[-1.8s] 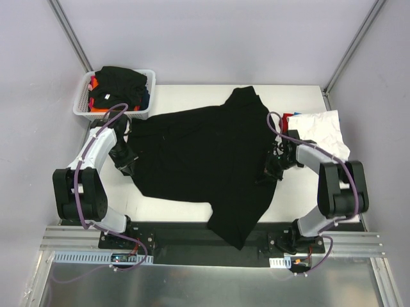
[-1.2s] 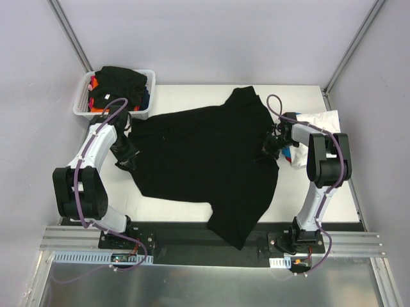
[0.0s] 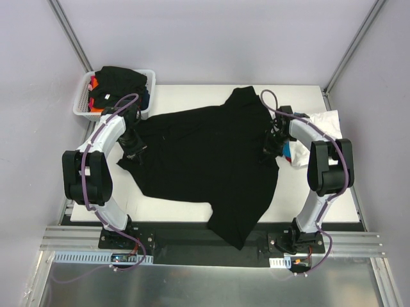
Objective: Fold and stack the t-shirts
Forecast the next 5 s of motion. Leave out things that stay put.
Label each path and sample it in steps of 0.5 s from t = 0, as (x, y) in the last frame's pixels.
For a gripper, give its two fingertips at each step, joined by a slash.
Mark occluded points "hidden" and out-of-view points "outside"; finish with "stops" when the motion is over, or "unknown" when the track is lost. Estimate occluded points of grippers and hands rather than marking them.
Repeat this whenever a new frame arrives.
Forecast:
robot's right gripper: (260, 161)/(260, 161) (268, 161)/(268, 161) (269, 163)/(269, 163) (272, 157)/(272, 157) (271, 156)/(271, 156) (270, 143)/(271, 143) (265, 155)/(270, 156) (263, 201)/(265, 202) (263, 220)/(269, 221) (263, 226)/(269, 228) (255, 224)/(261, 225)

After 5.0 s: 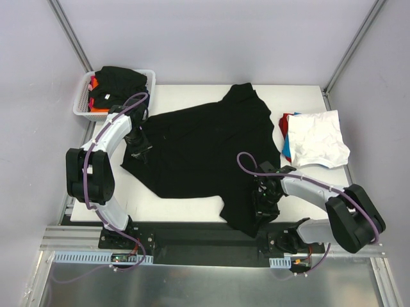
black t-shirt: (215, 155) (215, 155) (215, 155) (215, 155) (215, 154) (213, 152) (212, 150) (212, 145) (213, 142) stops
robot's left gripper: (145, 161)/(146, 161) (145, 162)/(146, 162) (146, 168)/(146, 168) (146, 168)/(146, 168) (146, 165)/(146, 165) (135, 162)/(136, 162) (130, 171)/(131, 170) (133, 159)/(134, 158) (134, 148)/(135, 147) stops
robot's right gripper: (254, 224)/(261, 225) (246, 226)/(255, 226) (247, 233)/(256, 233) (252, 236)/(252, 236) (253, 218)/(253, 218) (277, 210)/(277, 210) (280, 193)/(280, 193) (282, 168)/(282, 168) (281, 152)/(281, 152) (280, 146)/(280, 146) (280, 143)/(280, 143)

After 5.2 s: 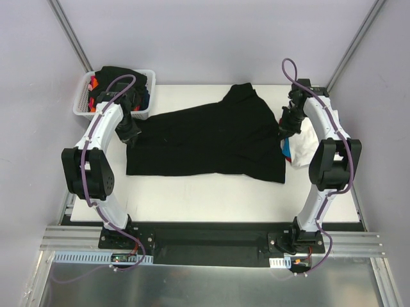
robot's left gripper: (130, 146)/(131, 145) (129, 146)/(130, 145) (130, 147)/(131, 146) (132, 142)/(132, 142) (129, 143)/(135, 141) (122, 147)/(142, 139) (130, 157)/(151, 149) stops
robot's right gripper: (280, 139)/(280, 139) (277, 138)/(277, 138) (275, 138)/(275, 138) (273, 135)/(273, 135) (269, 135)/(274, 137) (264, 139)/(275, 143) (247, 155)/(258, 157) (244, 150)/(250, 152) (245, 150)/(246, 150) (244, 140)/(244, 140) (243, 135)/(248, 136)

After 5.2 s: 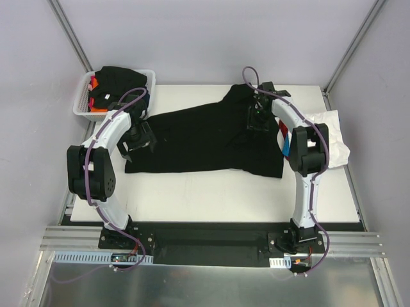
robot's left gripper: (131, 160)/(151, 151) (140, 157)/(161, 149) (138, 159)/(159, 152) (138, 158)/(159, 151) (138, 158)/(159, 151) (138, 158)/(159, 152) (139, 159)/(160, 152) (142, 160)/(163, 154) stops
robot's right gripper: (247, 135)/(254, 136) (256, 138)/(256, 138) (248, 142)/(252, 143) (241, 142)/(246, 143) (237, 134)/(242, 136) (227, 133)/(232, 134) (227, 136)/(232, 138) (235, 143)/(240, 145) (236, 137)/(242, 138) (237, 132)/(239, 133) (244, 145)/(244, 145)

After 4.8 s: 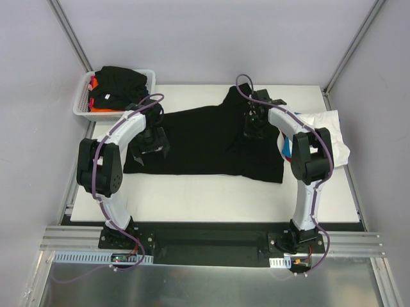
robot's left gripper: (143, 163)/(164, 157) (143, 162)/(164, 156) (142, 164)/(163, 158) (142, 164)/(163, 158) (145, 162)/(166, 156) (152, 166)/(164, 162) (158, 160)/(159, 160) (155, 155)/(155, 155) (155, 163)/(155, 163) (155, 167)/(155, 167) (153, 178)/(154, 178)
robot's right gripper: (243, 142)/(243, 142) (244, 144)/(244, 144) (241, 145)/(241, 145) (232, 139)/(232, 139) (240, 143)/(240, 143) (253, 162)/(253, 162) (253, 165)/(253, 165) (259, 168)/(259, 168) (260, 176)/(260, 176) (264, 178)/(264, 178) (269, 187)/(269, 187)

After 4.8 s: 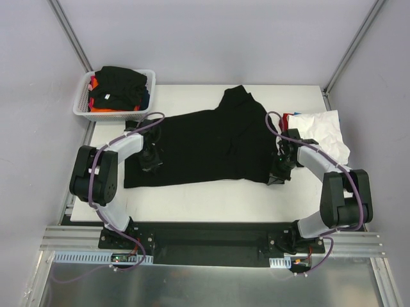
black t-shirt: (208, 145) (208, 147) (208, 148) (208, 149) (208, 151) (209, 153) (209, 153) (209, 153) (211, 155) (214, 160) (217, 164)
robot's left gripper: (154, 174)/(155, 174) (154, 179)/(154, 179) (154, 179)/(154, 179) (154, 179)/(155, 179) (154, 179)/(155, 179) (153, 182)/(154, 182) (153, 181)/(154, 181) (145, 160)/(154, 157) (145, 166)/(154, 163) (147, 167)/(156, 164) (163, 175)/(164, 175)
robot's right gripper: (268, 183)/(268, 183) (272, 173)/(272, 173) (268, 157)/(268, 157) (262, 166)/(262, 166) (265, 176)/(265, 176) (275, 186)/(275, 186) (262, 158)/(262, 158) (249, 167)/(249, 167) (251, 180)/(251, 180) (258, 194)/(258, 194) (258, 170)/(258, 170)

